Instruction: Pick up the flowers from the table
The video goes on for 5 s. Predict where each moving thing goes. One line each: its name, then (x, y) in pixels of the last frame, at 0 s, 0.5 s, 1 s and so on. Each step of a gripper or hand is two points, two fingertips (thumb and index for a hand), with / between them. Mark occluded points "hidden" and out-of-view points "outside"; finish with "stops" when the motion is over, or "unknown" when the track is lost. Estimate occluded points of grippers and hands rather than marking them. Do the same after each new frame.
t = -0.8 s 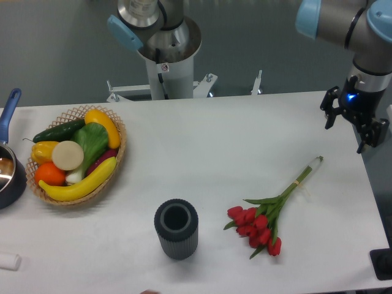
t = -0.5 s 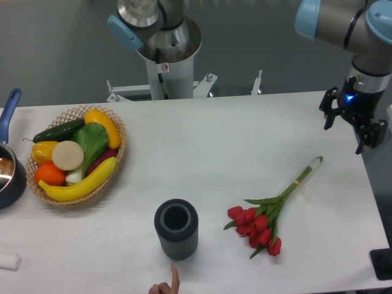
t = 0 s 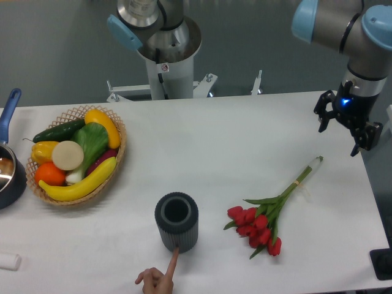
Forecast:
bunch of red tulips: (269, 213) (269, 213) (269, 213) (269, 213) (269, 213) (269, 213) (269, 213) (267, 212) (268, 214) (277, 209) (288, 194)
dark grey ribbed vase: (177, 222) (176, 206) stops
human hand: (157, 274)/(177, 248) (151, 273)/(162, 246) outside outside outside outside outside outside outside outside outside
gripper: (352, 153)/(323, 131) (343, 162)/(312, 142) (318, 178)/(289, 157) (314, 191)/(285, 171) (308, 200)/(280, 180) (301, 197)/(275, 177) (294, 198)/(271, 180) (288, 194)/(278, 187) (289, 191)/(284, 188) (293, 196)/(287, 193) (296, 181)/(289, 178)

